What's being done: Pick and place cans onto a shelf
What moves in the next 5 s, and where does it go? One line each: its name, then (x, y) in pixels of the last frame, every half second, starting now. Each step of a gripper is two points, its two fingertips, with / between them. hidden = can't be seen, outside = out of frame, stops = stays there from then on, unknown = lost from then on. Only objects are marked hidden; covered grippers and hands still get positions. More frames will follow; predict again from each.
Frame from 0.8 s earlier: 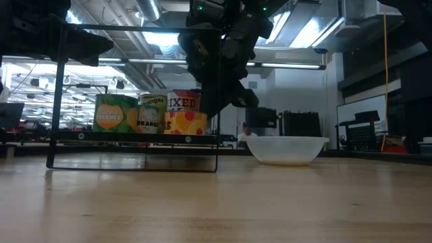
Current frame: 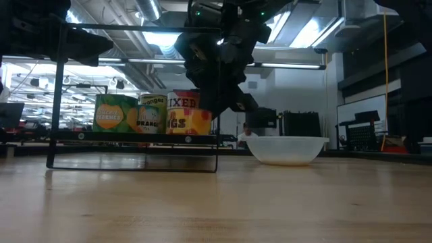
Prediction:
robot's right gripper: (201, 121)/(205, 125) (195, 121)/(195, 121) (192, 122)/(192, 122) (192, 122)/(192, 122) (192, 122)/(192, 123) (192, 122)/(191, 123) (191, 121)/(191, 123) (191, 120)/(191, 122) (185, 110)/(185, 112) (200, 65)/(200, 67) outside

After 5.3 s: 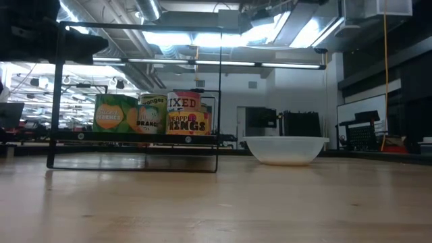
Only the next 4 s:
robot's left gripper: (106, 43)/(101, 42) (107, 49)/(104, 48) (114, 60)/(112, 59) stops
robot's right gripper: outside (344, 12)/(340, 15) (368, 17)/(363, 20) (375, 28)/(369, 30) (365, 45)/(360, 46) (358, 49)/(354, 50) stops

